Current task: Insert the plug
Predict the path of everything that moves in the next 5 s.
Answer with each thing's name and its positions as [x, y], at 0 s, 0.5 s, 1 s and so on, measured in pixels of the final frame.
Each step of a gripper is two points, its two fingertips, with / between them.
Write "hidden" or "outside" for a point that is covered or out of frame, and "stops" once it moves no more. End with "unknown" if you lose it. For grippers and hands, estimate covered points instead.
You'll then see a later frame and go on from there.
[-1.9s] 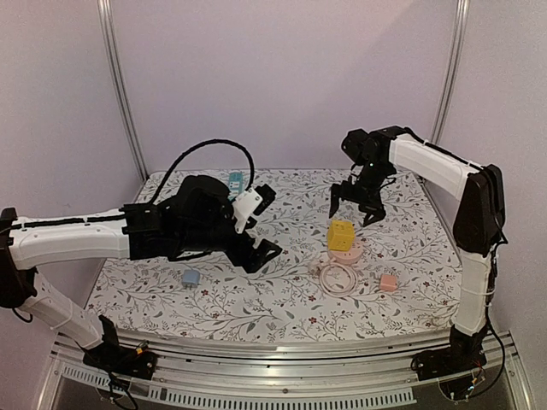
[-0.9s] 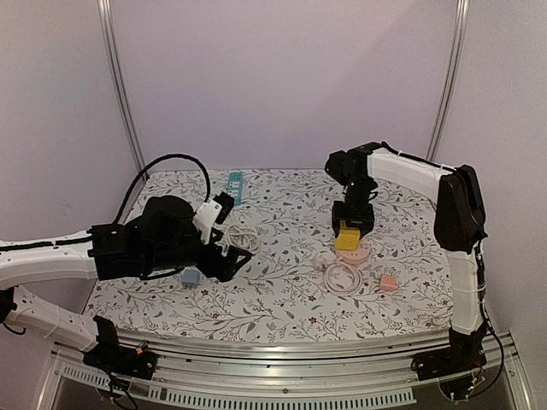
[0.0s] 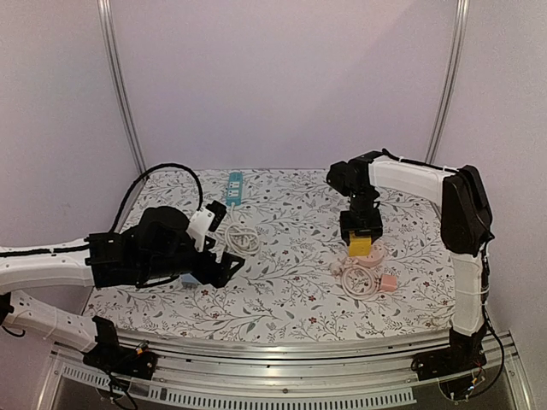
yellow cube socket adapter: [360, 242] [362, 242] [363, 242] [362, 241] [362, 241] [362, 241] [362, 241] [362, 241] [356, 241] [341, 240] [314, 242]
round pink power strip: [368, 255] [369, 255] [370, 255] [370, 255] [370, 255] [370, 255] [370, 255] [370, 255] [362, 255] [348, 255] [323, 255]
robot's left gripper: [215, 243]/[243, 261] [217, 245]/[246, 265] [219, 244]/[248, 265] [219, 232]/[249, 254] [217, 214]/[249, 235] [178, 224]/[212, 232] [166, 262]/[197, 267] [180, 278]/[205, 285] [186, 282]/[199, 286] [188, 274]/[201, 277] [218, 264]/[229, 269]
robot's right gripper: [351, 247]/[372, 245] [353, 248]/[373, 248] [354, 247]/[374, 248] [351, 241]/[376, 242] [352, 224]/[385, 228] [353, 222]/[386, 229] [357, 229]/[389, 240] [348, 233]/[380, 242] [340, 243]/[367, 248] [331, 244]/[353, 248] [282, 242]/[307, 248]

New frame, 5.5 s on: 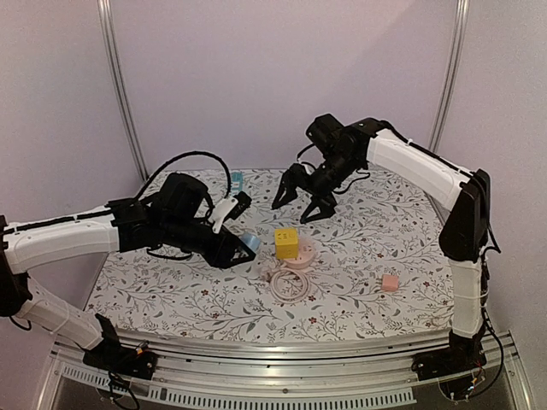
light blue plug adapter: [249, 243] [268, 237] [287, 232] [293, 234] [305, 236] [311, 233] [312, 236] [309, 242] [308, 243] [311, 242] [311, 240]
robot's left gripper: [244, 249]/[253, 256] [267, 235]/[277, 243] [280, 235]/[289, 244] [282, 234]/[294, 246] [247, 219]/[273, 240] [186, 229]/[216, 248] [152, 232]/[184, 247] stops
robot's right gripper: [274, 208]/[301, 222] [277, 215]/[298, 230] [278, 222]/[293, 233] [286, 230]/[293, 234] [300, 230]/[308, 234] [312, 226]/[321, 228] [305, 232]/[314, 234] [305, 240]/[314, 241] [305, 238]/[313, 240] stops

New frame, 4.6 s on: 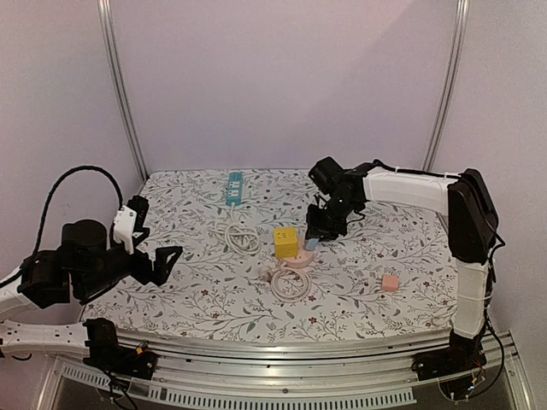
robot's right gripper: [308, 237]/[316, 239] [306, 233]/[314, 236] [305, 236]/[313, 239] [302, 237]/[310, 239] [301, 240]/[310, 240] [301, 241]/[310, 241] [300, 240]/[310, 240] [301, 232]/[318, 233] [316, 202]/[341, 207] [346, 200]/[379, 209] [364, 242]/[398, 248]

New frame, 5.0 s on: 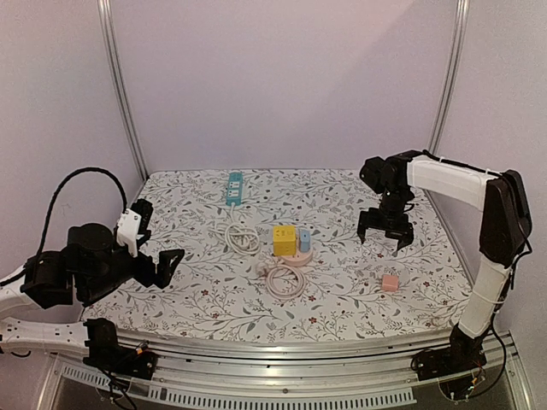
pink plug adapter: [390, 283] [390, 283] [390, 283] [371, 247] [335, 200] [301, 199] [285, 202] [281, 210] [281, 209] [281, 210] [279, 195]
robot's left gripper: [152, 234]/[184, 253] [152, 234]/[184, 253] [152, 235]/[184, 254] [153, 235]/[185, 255] [176, 218]/[202, 252] [197, 211]/[215, 256] [217, 206]/[227, 252] [248, 194]/[255, 234] [263, 190]/[270, 220] [272, 196]/[276, 212] [267, 181]/[275, 198]
robot's right gripper: [364, 242]/[398, 248] [375, 273]/[404, 281] [382, 280]/[399, 286] [381, 269]/[393, 273] [326, 192]/[339, 196] [288, 197]/[301, 201] [279, 195]/[291, 199] [272, 209]/[284, 213] [271, 203]/[283, 207] [271, 207]/[283, 211] [277, 191]/[302, 207]

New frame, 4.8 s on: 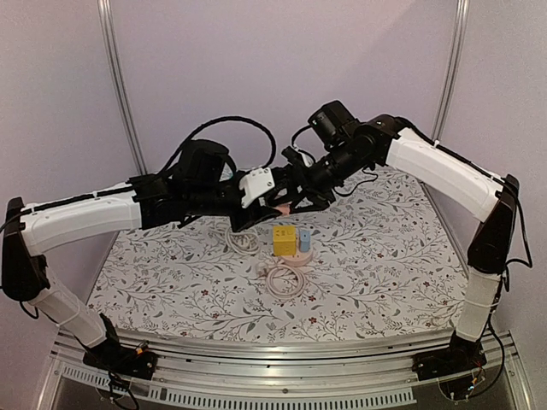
pink plug adapter: [282, 209] [274, 173] [277, 163] [282, 166] [287, 167] [309, 152] [328, 151] [339, 161] [352, 159] [355, 158] [357, 157]
teal power strip: [234, 188] hidden hidden hidden [234, 188] [234, 188] [234, 188] [234, 188] [234, 188] hidden [224, 195]
robot's left gripper: [273, 194]/[278, 211] [261, 158]/[271, 173] [269, 151]/[276, 167] [276, 156]/[282, 172] [270, 146]/[287, 182] [240, 152]/[270, 177] [215, 165]/[249, 173] [225, 177]/[253, 181] [222, 190]/[247, 190] [228, 198]/[241, 198] [214, 206]/[229, 208]
robot's right gripper: [269, 204]/[289, 212] [291, 157]/[302, 183] [293, 143]/[291, 169] [286, 160]/[285, 174] [285, 166]/[285, 176] [321, 148]/[323, 156] [328, 152]/[332, 159] [340, 157]/[345, 163] [354, 155]/[359, 161] stops

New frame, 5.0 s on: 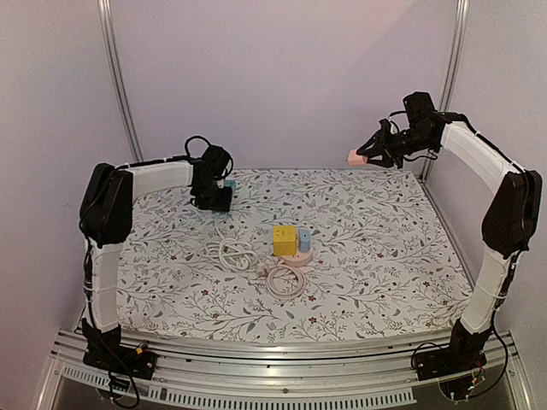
yellow cube socket adapter: [285, 240] [286, 241] [287, 242] [287, 242] [287, 242] [287, 242] [287, 242] [287, 242] [287, 242] [313, 243] [342, 252]
round pink power strip: [296, 254] [297, 254] [298, 254] [298, 254] [298, 254] [298, 254] [298, 254] [298, 254] [298, 254] [322, 254] [349, 261]
light blue plug adapter: [305, 241] [305, 240] [306, 239] [306, 239] [306, 239] [306, 239] [306, 239] [306, 239] [306, 239] [329, 238] [356, 243]
pink plug adapter: [357, 157] [328, 177] [326, 191] [285, 203] [260, 217] [250, 233] [261, 231] [277, 223] [297, 222] [341, 215] [355, 219]
teal power strip: [224, 195] [221, 245] [227, 261] [213, 262] [207, 262] [206, 261] [206, 261] [206, 261] [217, 258] [275, 265] [307, 278]
robot's left gripper: [213, 207]/[227, 208] [206, 254]/[222, 256] [215, 278]/[234, 278] [203, 265]/[236, 262] [167, 257]/[194, 254] [193, 229]/[216, 246] [212, 216]/[229, 235] [188, 250]/[214, 260] [201, 267]/[215, 271] [258, 267]/[271, 277] [300, 289]/[311, 302]
robot's right gripper: [358, 153]/[363, 159] [331, 171]/[337, 177] [324, 186]/[331, 192] [285, 192]/[294, 197] [259, 215]/[267, 219] [245, 226]/[252, 230] [257, 226]/[265, 229] [276, 218]/[284, 221] [292, 217]/[301, 220] [341, 211]/[349, 214] [365, 211]/[373, 215]

